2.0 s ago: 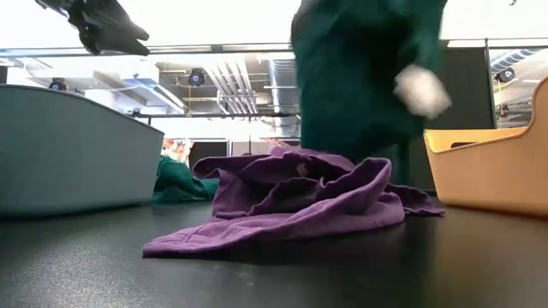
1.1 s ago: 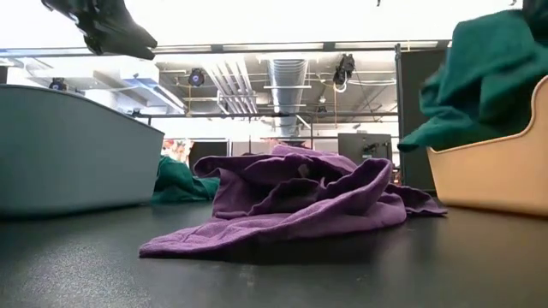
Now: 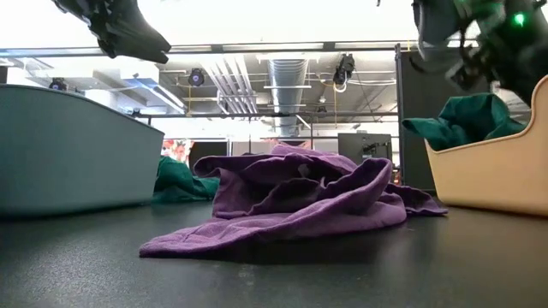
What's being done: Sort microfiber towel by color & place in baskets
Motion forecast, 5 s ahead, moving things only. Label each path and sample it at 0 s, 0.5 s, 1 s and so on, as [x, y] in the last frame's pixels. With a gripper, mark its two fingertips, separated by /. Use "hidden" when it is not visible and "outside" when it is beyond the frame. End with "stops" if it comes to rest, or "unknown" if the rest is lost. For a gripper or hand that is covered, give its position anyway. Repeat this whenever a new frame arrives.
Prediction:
dark green towel: [473, 131] [471, 133] [479, 150] [481, 152] [480, 148] [479, 145] [479, 145] [479, 146] stops
purple towel: [296, 202] [296, 202] [296, 202] [295, 202] [294, 201] [293, 201] [341, 144] [409, 100] [505, 75] [516, 133] [520, 130]
left gripper: [167, 61]/[170, 49] [169, 66]/[171, 53] [172, 64]/[176, 52] [179, 68]/[183, 55] [186, 74]/[190, 61] [193, 79]/[198, 66] [193, 93]/[198, 80] [194, 101]/[199, 89] [194, 101]/[200, 89] [194, 99]/[198, 86] [198, 68]/[198, 56]
right gripper: [518, 120]/[539, 118] [476, 107]/[482, 105] [486, 160]/[498, 159] [440, 180]/[455, 180] [381, 192]/[398, 193] [321, 204]/[341, 205] [351, 99]/[366, 101] [368, 36]/[381, 38] outside [527, 145]/[542, 144] [514, 101]/[539, 103]

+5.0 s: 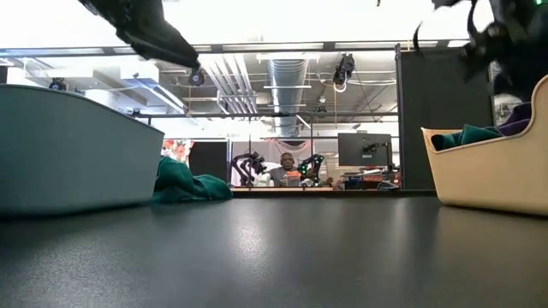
dark green towel: [184, 182] [184, 182] [184, 182] [184, 182] [184, 182] [183, 183] [182, 183] [221, 153] [285, 102] [355, 47] [528, 23]
left gripper: [198, 68]/[198, 56] [181, 54]/[183, 45] [165, 40]/[168, 35] [149, 39]/[152, 34] [144, 36]/[148, 31] [142, 32]/[144, 28] [141, 31]/[144, 27] [141, 34]/[144, 30] [139, 39]/[142, 35] [141, 42]/[145, 38] [152, 30]/[149, 3]
right gripper: [514, 101]/[539, 103] [396, 112]/[417, 115] [278, 124]/[294, 128] [229, 159]/[243, 161] [188, 171]/[206, 174] [169, 174]/[193, 180] [172, 178]/[186, 183] outside outside outside outside

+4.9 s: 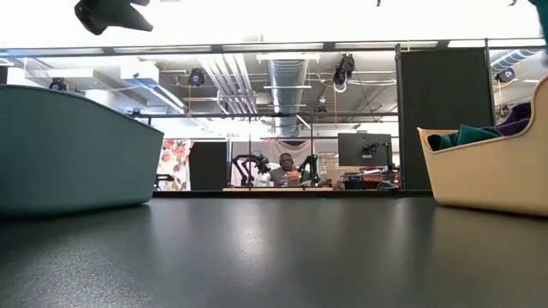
dark green towel: [472, 148] [472, 148] [471, 151] [470, 154] [469, 157] [468, 155] [467, 154] [462, 152] stops
dark green towel: [543, 13] [471, 62] [472, 91] [474, 120] [475, 149] [478, 146] [481, 144] [477, 142] stops
left gripper: [152, 30]/[148, 3] [154, 33]/[151, 5] [154, 32]/[151, 5] [155, 31]/[151, 5] [155, 30]/[151, 4] [156, 27]/[151, 2] [157, 25]/[152, 0] [122, 14]/[131, 0] outside outside outside
right gripper: outside outside outside outside [471, 171]/[481, 171] [494, 156]/[505, 156] [518, 141]/[529, 141] [511, 130]/[521, 130] [484, 87]/[489, 87] [476, 81]/[481, 81] [444, 72]/[449, 72]

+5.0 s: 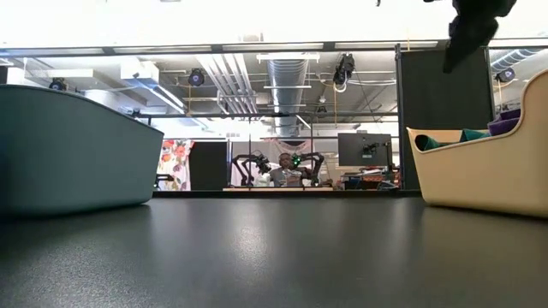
navy blue towel: hidden [278, 204] [279, 204] [275, 207] [303, 175] [374, 69] [455, 98] [487, 130] [485, 127] stops
mint green towel: hidden [120, 198] [123, 191] [123, 185] [177, 183] [187, 198] [186, 202] [186, 203] [187, 203] [185, 200] [182, 206]
left gripper: outside [176, 192]/[184, 184] [155, 159]/[173, 154] [139, 115]/[152, 111] [125, 157]/[140, 146] [120, 183]/[139, 172] [124, 184]/[142, 173] [129, 180]/[145, 170] [134, 178]/[150, 169] [163, 144]/[170, 137] [188, 197]/[218, 184]
right gripper: [444, 72]/[449, 72] [361, 105]/[372, 104] [300, 145]/[321, 149] [285, 193]/[302, 196] [316, 160]/[327, 163] [390, 45]/[401, 46] [487, 80]/[498, 80] [527, 137]/[539, 137] [525, 101]/[544, 101] [470, 67]/[496, 49] [469, 70]/[519, 48]

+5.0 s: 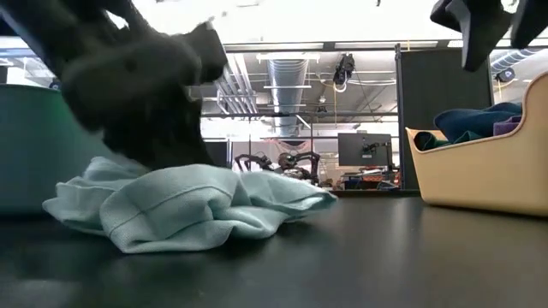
mint green towel: [182, 206] [204, 204] [128, 36] hidden hidden hidden hidden hidden hidden hidden hidden
mint green towel: hidden hidden hidden hidden hidden hidden hidden hidden hidden [515, 192] [469, 194]
left gripper: [188, 197]/[218, 184] [199, 190]/[214, 182] outside outside outside [56, 158]/[68, 154] [104, 112]/[123, 109] [152, 65]/[177, 64] [183, 53]/[210, 52] [186, 90]/[210, 86] [201, 124]/[224, 118]
right gripper: [469, 70]/[519, 48] [474, 32]/[527, 0] [466, 13]/[514, 0] outside outside outside outside outside outside outside outside

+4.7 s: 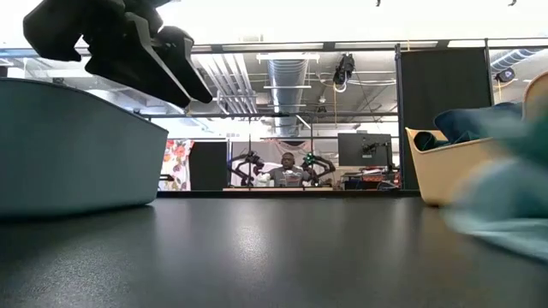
navy blue towel: [485, 126] [481, 126] [477, 126] stops
mint green towel: [515, 192] [437, 195] [359, 198] [281, 200] [250, 142] [218, 83] [110, 75] hidden hidden hidden hidden
left gripper: [187, 105]/[211, 100] [210, 136]/[232, 130] [233, 166]/[254, 160] [257, 197]/[276, 190] [228, 127]/[243, 121] [199, 58]/[210, 53] [89, 84]/[102, 79] [60, 150]/[75, 145] [82, 87]/[105, 75] [152, 41]/[157, 37] [155, 41]/[159, 36]
right gripper: outside outside outside [389, 19]/[456, 13] [415, 11]/[475, 8] [441, 3]/[494, 3] [413, 6]/[477, 3] [393, 12]/[458, 3] [352, 34]/[403, 19] [294, 69]/[300, 74] [330, 65]/[333, 72]

